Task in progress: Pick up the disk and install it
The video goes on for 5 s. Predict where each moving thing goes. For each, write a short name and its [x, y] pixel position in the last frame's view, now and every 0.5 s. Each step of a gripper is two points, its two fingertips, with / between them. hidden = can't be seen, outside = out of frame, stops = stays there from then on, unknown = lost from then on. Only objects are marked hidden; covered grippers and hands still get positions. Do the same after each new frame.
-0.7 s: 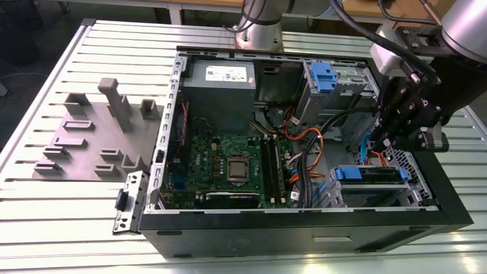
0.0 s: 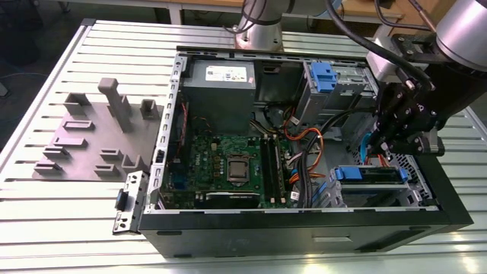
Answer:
gripper: [375, 143]/[378, 151] [376, 146]/[377, 150] [376, 146]/[377, 150] [374, 147]/[375, 151] [373, 151]/[375, 155] [373, 155]/[374, 159] [375, 159]/[376, 163] [376, 163]/[377, 167] stops

